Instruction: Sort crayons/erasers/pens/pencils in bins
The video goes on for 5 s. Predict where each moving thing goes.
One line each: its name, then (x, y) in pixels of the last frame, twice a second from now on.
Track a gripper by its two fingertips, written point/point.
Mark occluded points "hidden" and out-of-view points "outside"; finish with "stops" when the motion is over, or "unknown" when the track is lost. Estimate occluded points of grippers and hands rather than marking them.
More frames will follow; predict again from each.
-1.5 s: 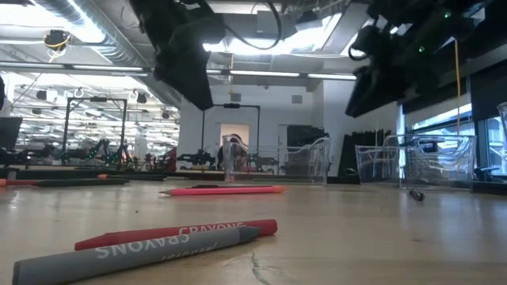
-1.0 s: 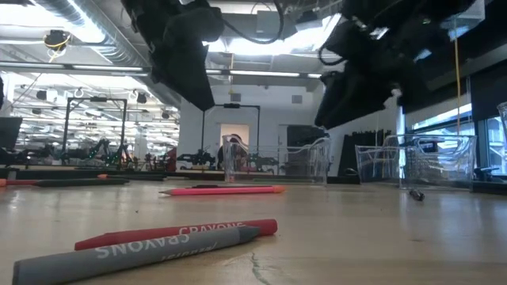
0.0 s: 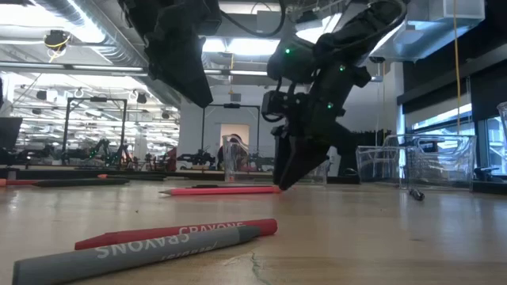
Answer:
pink pencil: (223, 191) (222, 191) (220, 191) (219, 190) (220, 187) (229, 168) (245, 128) (261, 118) (266, 127) (269, 145) (270, 149)
robot's left gripper: (206, 105)/(209, 103) (206, 105)/(210, 103) (206, 105)/(210, 103) (206, 105)/(210, 103) (206, 105)/(210, 103) (206, 105)/(210, 102) (208, 104)/(211, 101) (215, 90)/(221, 90) (215, 86)/(220, 86) stops
robot's right gripper: (283, 188)/(277, 185) (282, 195)/(276, 191) (282, 196)/(278, 193) (282, 196)/(279, 194) (281, 192)/(279, 191) (284, 173)/(282, 172) (288, 130)/(288, 130) (297, 124)/(297, 122) (294, 130)/(295, 129) (297, 151)/(298, 150) (297, 153)/(298, 151)

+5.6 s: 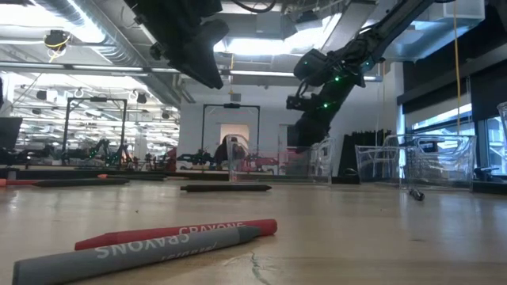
robot's left gripper: (215, 86)/(220, 87) (214, 90)/(220, 90) (207, 103)/(211, 103) (172, 162)/(173, 163) (179, 172)/(178, 174) (184, 172)/(184, 174) (185, 176)/(185, 178) (185, 180)/(185, 182) (186, 188)/(187, 191) (184, 190)/(184, 193) (183, 192)/(183, 192)
robot's right gripper: (296, 152)/(298, 150) (292, 142)/(294, 139) (298, 108)/(296, 106) (323, 55)/(315, 58) (330, 43)/(321, 48) (333, 40)/(323, 45) stops

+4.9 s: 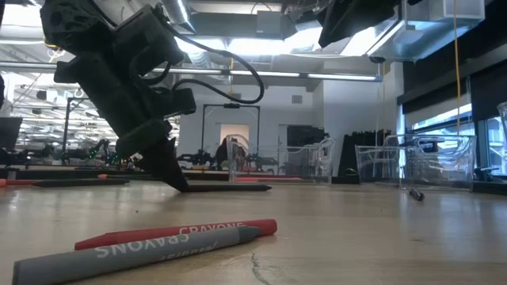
black pen: (226, 188) (229, 188) (233, 184) (235, 183) (257, 165) (273, 147) (285, 131) (285, 131) (284, 131) (284, 131) (302, 115)
robot's left gripper: (183, 191)/(183, 192) (183, 192)/(183, 192) (190, 184)/(190, 184) (193, 181)/(193, 181) (216, 159)/(216, 159) (236, 131)/(236, 131) (244, 119)/(244, 119) stops
robot's right gripper: (332, 39)/(322, 44) (335, 42)/(325, 47) (342, 63)/(334, 66) (361, 97)/(351, 99) (353, 94)/(342, 95) (333, 98)/(321, 98) (309, 127)/(300, 123) (300, 145)/(293, 139) (299, 143)/(296, 140) stops

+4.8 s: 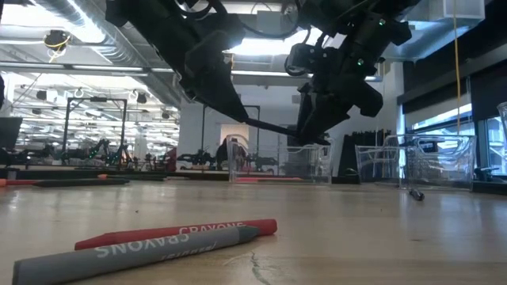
black pen: (284, 131) (327, 92) (370, 54) (396, 31) hidden hidden hidden hidden hidden hidden hidden
robot's left gripper: (244, 119)/(245, 118) (240, 120)/(242, 119) (235, 116)/(236, 116) (246, 102)/(246, 103) (262, 64)/(261, 63) (271, 41)/(271, 40) (280, 4)/outside outside outside (257, 24)/(257, 18) (194, 70)/(197, 65)
robot's right gripper: (299, 143)/(297, 142) (310, 127)/(309, 126) (374, 77)/(373, 79) (473, 19)/(473, 25) outside outside outside outside outside outside outside

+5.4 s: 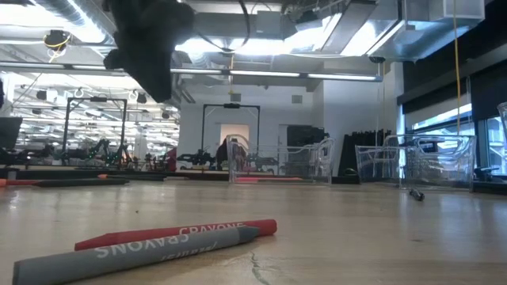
robot's left gripper: (162, 102)/(167, 99) (179, 86)/(180, 79) (173, 96)/(165, 83) (183, 156)/(176, 146) (170, 155)/(163, 144) (195, 86)/(195, 57) (161, 44)/(163, 21) (150, 191)/(150, 186) (171, 206)/(173, 204) (168, 226)/(169, 228) (163, 226)/(161, 231)

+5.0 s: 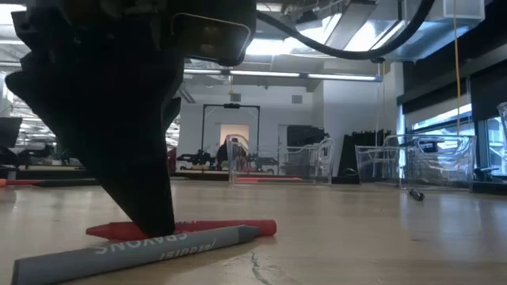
red crayon: (182, 230) (186, 225) (188, 223) (188, 223) (188, 223) (248, 156) (308, 88) (312, 86) (316, 85) stops
robot's left gripper: (163, 226)/(161, 231) (165, 222)/(161, 228) (164, 224)/(164, 224) (165, 225)/(164, 225) (168, 218)/(168, 218) (211, 158)/(211, 158) (285, 88)/(285, 88) (296, 87)/(296, 87) stops
robot's right gripper: outside outside outside outside outside outside (503, 11)/(477, 22) (442, 38)/(407, 50) (378, 74)/(353, 79) (372, 93)/(347, 95) (357, 98)/(342, 99)

